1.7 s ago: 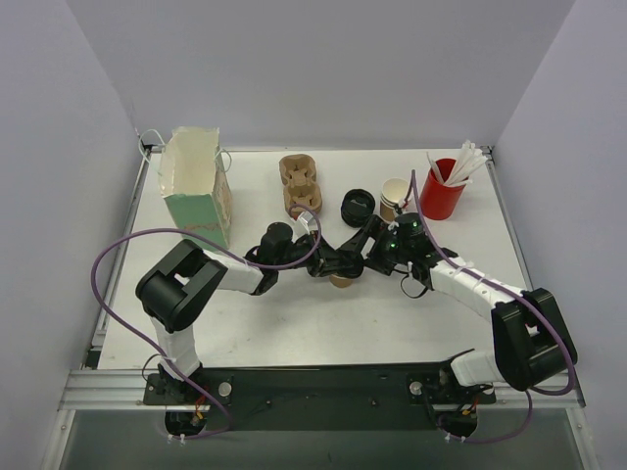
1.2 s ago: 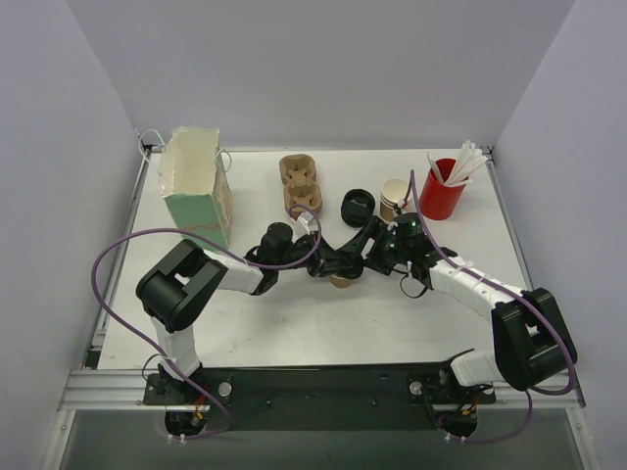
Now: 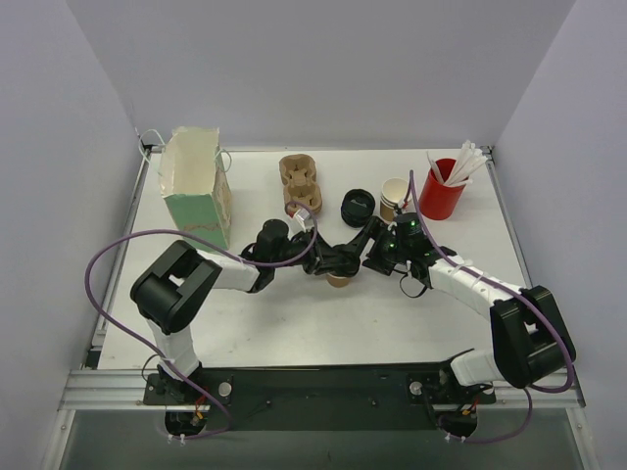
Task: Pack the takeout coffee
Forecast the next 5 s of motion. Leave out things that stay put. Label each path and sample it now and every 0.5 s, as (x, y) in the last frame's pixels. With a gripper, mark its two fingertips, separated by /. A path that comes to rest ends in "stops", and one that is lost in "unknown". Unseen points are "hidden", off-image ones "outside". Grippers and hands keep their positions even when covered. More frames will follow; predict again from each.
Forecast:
robot's left gripper: (346, 265)/(349, 261) (342, 264)/(346, 260) (338, 264)/(342, 259) (334, 264)/(338, 259) (329, 263)/(333, 258) (325, 261)/(329, 256) (321, 261)/(325, 256) (315, 263)/(319, 259) (314, 264)/(316, 262) (318, 270)/(320, 268) (319, 269)/(322, 267)

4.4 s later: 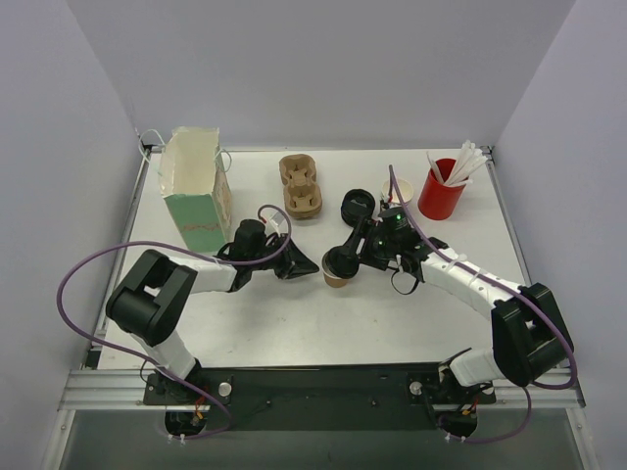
robot's left gripper: (317, 270)/(319, 268) (319, 270)/(321, 268) (321, 269)/(323, 267) (321, 270)/(323, 268) (321, 270)/(323, 268) (321, 268)/(323, 266) (321, 268)/(324, 266) (321, 269)/(323, 268) (317, 264)/(322, 261) (319, 254)/(324, 252) (318, 257)/(324, 255)

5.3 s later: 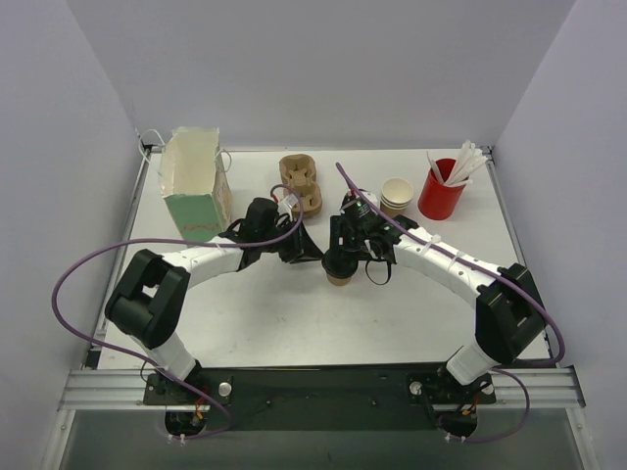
robot's left gripper: (319, 258)/(324, 256) (320, 257)/(326, 255) (321, 256)/(327, 255) (321, 256)/(328, 255) (321, 254)/(328, 253) (322, 254)/(329, 253) (322, 252)/(329, 251) (321, 247)/(328, 245) (324, 237)/(331, 235) (327, 243)/(334, 241) (326, 252)/(333, 250)

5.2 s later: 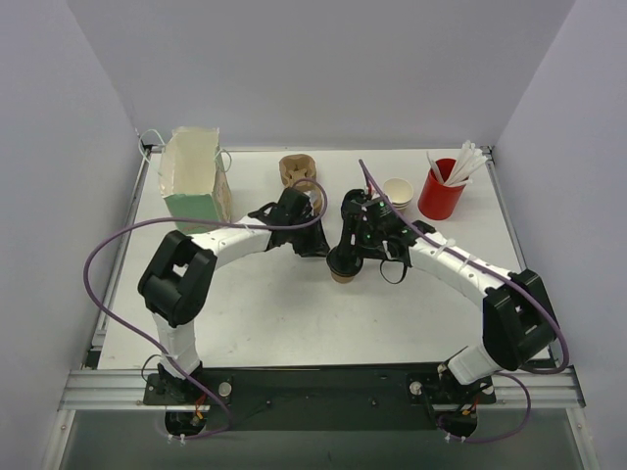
robot's left gripper: (325, 255)/(332, 253) (326, 256)/(333, 254) (326, 255)/(333, 254) (325, 255)/(332, 254) (316, 245)/(327, 242) (320, 242)/(333, 240) (324, 245)/(338, 244) (324, 248)/(340, 247) (326, 250)/(340, 249) (329, 246)/(341, 245) (331, 247)/(342, 246)
robot's right gripper: (339, 251)/(358, 254) (341, 251)/(360, 253) (343, 250)/(363, 253) (345, 251)/(365, 254) (346, 252)/(365, 255) (346, 252)/(366, 256) (347, 252)/(367, 256) (347, 252)/(367, 256) (348, 253)/(367, 256) (351, 249)/(370, 253) (353, 250)/(370, 255)

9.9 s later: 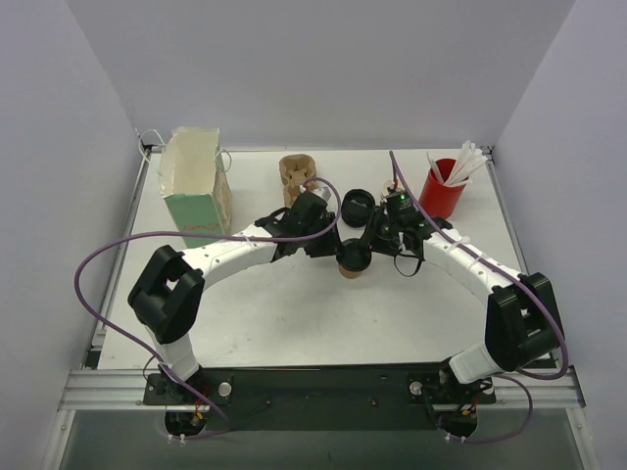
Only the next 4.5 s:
robot's left gripper: (334, 253)/(345, 252) (335, 251)/(346, 250) (333, 250)/(345, 249) (331, 251)/(342, 250) (329, 250)/(340, 250) (328, 248)/(339, 248) stops
robot's right gripper: (359, 245)/(367, 248) (358, 243)/(364, 244) (358, 241)/(364, 243) (354, 244)/(361, 245) (353, 245)/(361, 246) (352, 241)/(359, 242) stops

